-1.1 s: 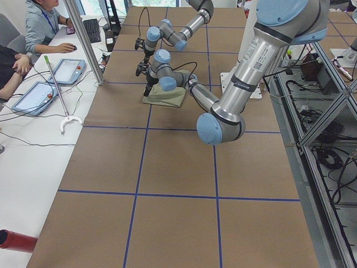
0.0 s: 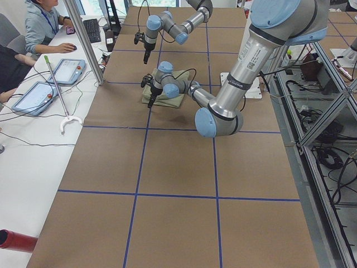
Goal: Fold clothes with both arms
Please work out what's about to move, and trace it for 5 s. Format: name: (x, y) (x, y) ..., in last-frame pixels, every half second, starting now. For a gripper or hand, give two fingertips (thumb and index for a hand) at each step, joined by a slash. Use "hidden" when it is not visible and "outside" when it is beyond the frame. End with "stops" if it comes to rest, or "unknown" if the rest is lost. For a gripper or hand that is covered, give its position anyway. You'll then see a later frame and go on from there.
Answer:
olive green folded shirt: (165, 89) (161, 92) (156, 95) stops
hand of person in grey on the left: (71, 45)/(76, 47) (69, 32)/(73, 33) (66, 18)/(70, 19) (65, 15)/(68, 15) stops
hand of person in grey on the right: (69, 25)/(73, 27) (67, 19)/(70, 20) (64, 14)/(67, 13) (63, 12)/(66, 10) stops
hand of person in black: (29, 61)/(33, 65) (30, 61)/(34, 65) (30, 60)/(34, 64) (30, 60)/(35, 64) (30, 60)/(35, 64) (30, 60)/(35, 64) (27, 59)/(30, 63) (24, 57)/(22, 60) (20, 54)/(14, 57) (18, 54)/(11, 56) (18, 55)/(12, 56)
robot's left gripper: (150, 108)/(153, 99) (133, 117)/(137, 108) (133, 105)/(138, 95) (141, 100)/(148, 91) (132, 123)/(145, 114) (144, 167)/(156, 152) (164, 199)/(171, 179) (170, 196)/(176, 176) (171, 196)/(178, 177) (175, 197)/(180, 177) (175, 196)/(180, 176)
robot's right gripper: (146, 64)/(149, 55) (146, 64)/(149, 55) (148, 62)/(150, 54) (153, 47)/(154, 40) (158, 22)/(156, 16) (171, 9)/(169, 4) (181, 8)/(181, 3) stops

